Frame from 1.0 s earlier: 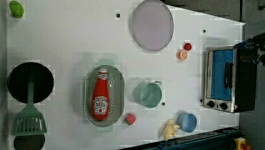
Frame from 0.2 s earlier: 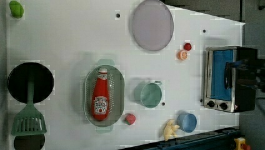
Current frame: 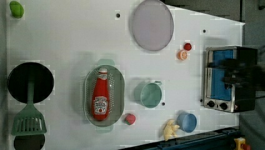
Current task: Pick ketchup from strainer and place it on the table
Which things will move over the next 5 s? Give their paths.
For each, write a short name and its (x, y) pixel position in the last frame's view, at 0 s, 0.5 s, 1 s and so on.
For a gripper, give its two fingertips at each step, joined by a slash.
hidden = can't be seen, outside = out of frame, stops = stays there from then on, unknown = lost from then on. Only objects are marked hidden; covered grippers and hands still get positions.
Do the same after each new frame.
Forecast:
red ketchup bottle: (101, 96) (101, 96) (101, 96) (101, 96) (101, 96) (101, 95) (107, 92) (118, 83) (150, 62) (190, 47) (208, 50)
robot gripper: (221, 80)/(208, 65) (143, 91)/(138, 86) (110, 108)/(107, 103) (103, 106)/(100, 103) (98, 104)/(95, 103) (96, 103)/(93, 103) (101, 100)/(98, 100) (110, 90)/(107, 89) (141, 69)/(137, 67) (185, 52)/(180, 48) (204, 55)/(199, 53)

